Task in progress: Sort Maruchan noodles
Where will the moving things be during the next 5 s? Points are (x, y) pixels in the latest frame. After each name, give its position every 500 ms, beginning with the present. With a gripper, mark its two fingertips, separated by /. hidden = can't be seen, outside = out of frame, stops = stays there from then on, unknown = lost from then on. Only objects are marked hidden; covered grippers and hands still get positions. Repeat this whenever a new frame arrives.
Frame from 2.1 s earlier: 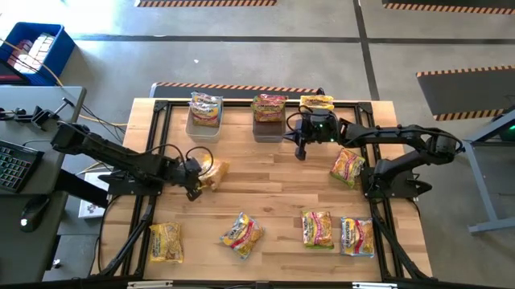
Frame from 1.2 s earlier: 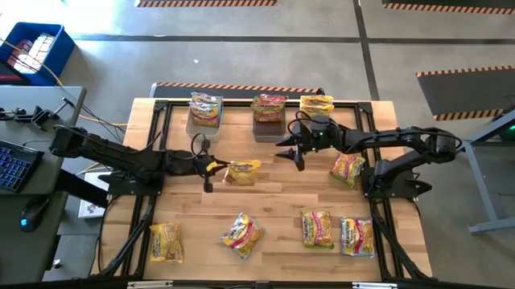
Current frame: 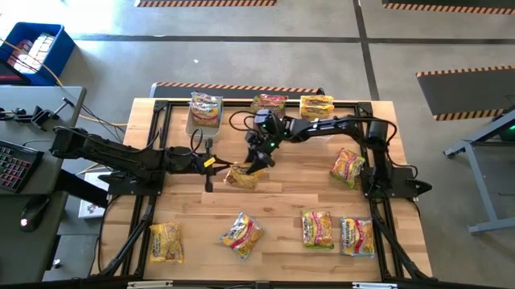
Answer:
yellow noodle packet: (244, 176) (243, 174) (241, 172) (252, 161) (281, 135) (309, 110) (313, 111) (314, 112) (314, 116) (314, 119) (315, 121)
robot's left gripper: (234, 165)/(234, 165) (233, 162)/(233, 162) (233, 157)/(233, 159) (229, 153)/(230, 159) stops
robot's right gripper: (247, 174)/(243, 169) (244, 178)/(241, 173) (242, 178)/(241, 175) (245, 168)/(244, 166) (274, 137)/(275, 134) (310, 115)/(310, 111) (316, 115)/(316, 111) (317, 118)/(318, 114) (317, 123)/(318, 119) (317, 123)/(318, 117) (319, 122)/(321, 113)

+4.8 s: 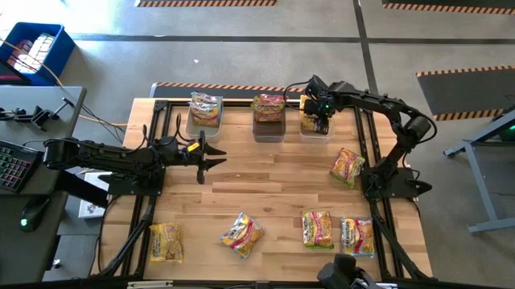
robot's right gripper: (318, 123)/(319, 114) (320, 118)/(322, 109) (320, 120)/(322, 116) (315, 128)/(317, 123) (313, 133)/(316, 125) (316, 123)/(316, 122) (316, 116)/(316, 115) (316, 115)/(319, 108) (316, 121)/(318, 116) (314, 128)/(314, 127) (315, 121)/(315, 121)

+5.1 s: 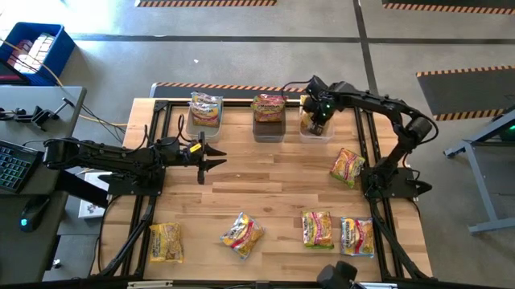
green and pink noodle packet: (348, 167) (348, 167) (348, 167) (348, 167) (348, 167) (348, 167) (348, 167) (348, 167) (347, 167) (345, 168) (336, 168)
robot's right gripper: (314, 123)/(314, 123) (315, 122)/(315, 122) (315, 111)/(315, 111) (315, 124)/(315, 124) (314, 130)/(314, 130) (328, 140)/(328, 140) (340, 151)/(340, 151) (344, 158)/(344, 158) (328, 157)/(328, 157) (345, 160)/(345, 160) (338, 163)/(338, 163)

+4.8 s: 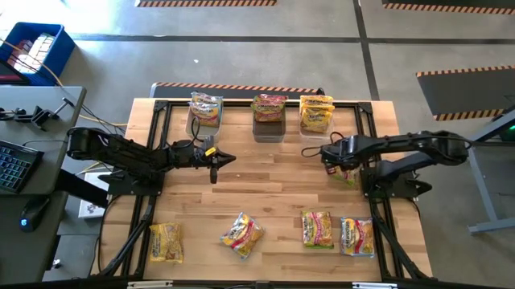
green and pink noodle packet: (344, 168) (323, 167) (305, 168) (291, 171) (284, 178) (279, 182) (277, 184) (274, 186) (273, 189) stops
robot's left gripper: (236, 158)/(236, 159) (236, 158)/(236, 159) (236, 158)/(236, 159) (236, 159)/(236, 159) (236, 159)/(236, 159) (246, 166)/(246, 168) (260, 173)/(261, 179) (265, 176)/(265, 183) (265, 182)/(265, 183) (268, 177)/(268, 177) (268, 176)/(268, 176)
robot's right gripper: (345, 165)/(345, 165) (312, 166)/(312, 166) (308, 159)/(308, 159) (284, 177)/(284, 177) (298, 164)/(298, 164) (274, 178)/(274, 178) (271, 177)/(271, 177) (271, 177)/(271, 177) (275, 167)/(277, 161) (273, 180)/(273, 173) (272, 190)/(272, 183)

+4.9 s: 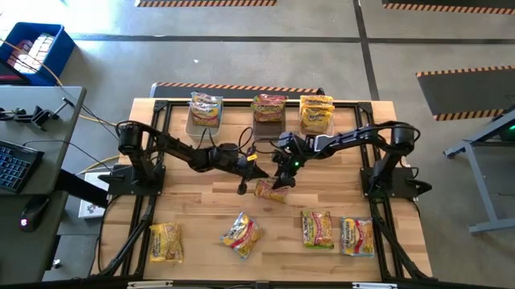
green and pink noodle packet: (272, 190) (269, 189) (265, 187) (262, 186) (262, 188) (263, 188) (264, 188) (264, 187) (261, 186) (259, 185) (258, 161)
robot's left gripper: (268, 176)/(268, 176) (267, 168)/(267, 170) (246, 162)/(246, 166) (253, 171)/(253, 177) (259, 178)/(258, 185) (259, 181)/(257, 187) (259, 184)/(259, 184) (261, 180)/(260, 181) (261, 176)/(261, 177) (260, 167)/(260, 169) (238, 152)/(238, 156)
robot's right gripper: (273, 189)/(273, 182) (269, 185)/(270, 183) (268, 184)/(268, 183) (267, 184)/(267, 183) (267, 185)/(266, 184) (266, 185)/(266, 183) (267, 181)/(267, 173) (267, 191)/(267, 182) (266, 192)/(265, 185) (265, 185)/(265, 183) (263, 168)/(263, 167)

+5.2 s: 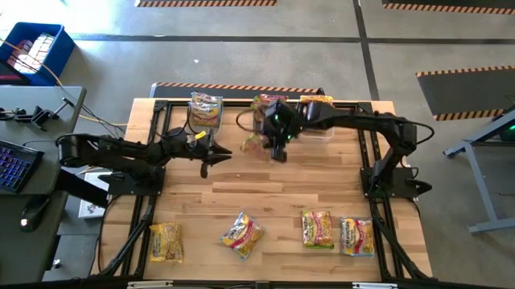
green and pink noodle packet: (257, 146) (262, 115) (266, 113) (269, 118) stops
robot's left gripper: (232, 154)/(232, 157) (231, 155)/(231, 157) (231, 154)/(231, 157) (231, 155)/(231, 158) (231, 153)/(231, 156) (231, 153)/(231, 156) (230, 158)/(230, 161) (230, 172)/(229, 175) (222, 199)/(222, 203) (217, 223)/(216, 232) (226, 231)/(225, 241)
robot's right gripper: (265, 147)/(265, 146) (268, 117)/(268, 116) (271, 114)/(271, 113) (272, 117)/(272, 116) (268, 118)/(268, 111) (268, 109)/(268, 104) (259, 131)/(259, 130) (260, 147)/(260, 147) (268, 147)/(268, 147) (268, 151)/(268, 151) (268, 151)/(268, 151)

